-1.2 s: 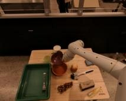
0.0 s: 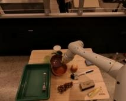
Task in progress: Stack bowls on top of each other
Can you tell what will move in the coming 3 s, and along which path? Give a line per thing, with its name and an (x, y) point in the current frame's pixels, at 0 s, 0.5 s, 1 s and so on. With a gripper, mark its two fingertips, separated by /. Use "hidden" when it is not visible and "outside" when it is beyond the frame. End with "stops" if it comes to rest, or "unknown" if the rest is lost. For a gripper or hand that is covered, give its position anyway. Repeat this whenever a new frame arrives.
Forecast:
dark purple bowl: (57, 61) (57, 63) (58, 64) (58, 65) (59, 66) (60, 66) (62, 67)
orange-brown bowl: (59, 69) (59, 69) (59, 69) (59, 69) (59, 69) (60, 69) (62, 68)
robot's right gripper: (63, 63)/(62, 63) (64, 65)/(63, 65) (64, 67)/(63, 67) (65, 67)/(64, 67) (68, 68)/(62, 67) (70, 68)/(59, 67) (69, 67)/(59, 66)

